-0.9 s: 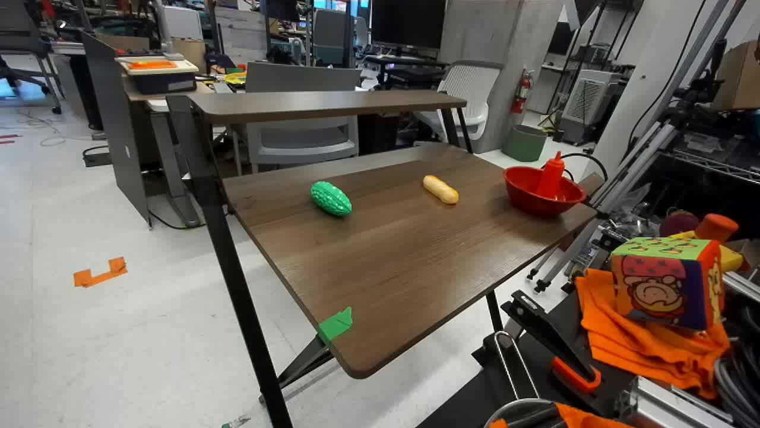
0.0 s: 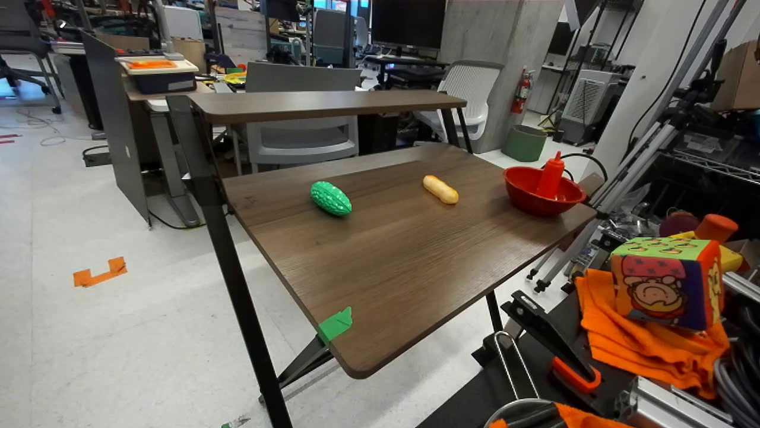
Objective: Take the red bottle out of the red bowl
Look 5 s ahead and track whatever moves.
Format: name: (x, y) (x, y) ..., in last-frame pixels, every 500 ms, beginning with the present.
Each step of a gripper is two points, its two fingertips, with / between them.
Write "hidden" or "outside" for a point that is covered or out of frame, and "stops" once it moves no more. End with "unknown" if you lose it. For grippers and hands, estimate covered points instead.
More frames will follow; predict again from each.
red squeeze bottle: (550, 181) (550, 181) (550, 181) (550, 181) (550, 181) (550, 181) (551, 181) (551, 171) (521, 115) (452, 133) (424, 198)
gripper: outside (697, 2)/outside (626, 80)/(596, 72) (608, 124)/(577, 123) (587, 144)/(556, 145) (571, 159)/(539, 162) (562, 173)/(541, 177) (558, 168)/(544, 171) (527, 115)/(512, 114) (463, 129)/(441, 124) (418, 195)/(393, 194)

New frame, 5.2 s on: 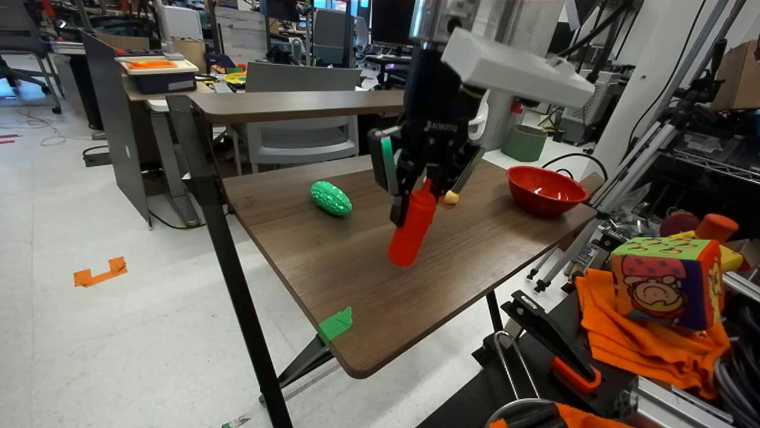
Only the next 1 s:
red squeeze bottle: (413, 226) (409, 233) (405, 240)
gripper: (422, 219)/(398, 221) (427, 229)/(388, 234) (471, 166)/(401, 155)

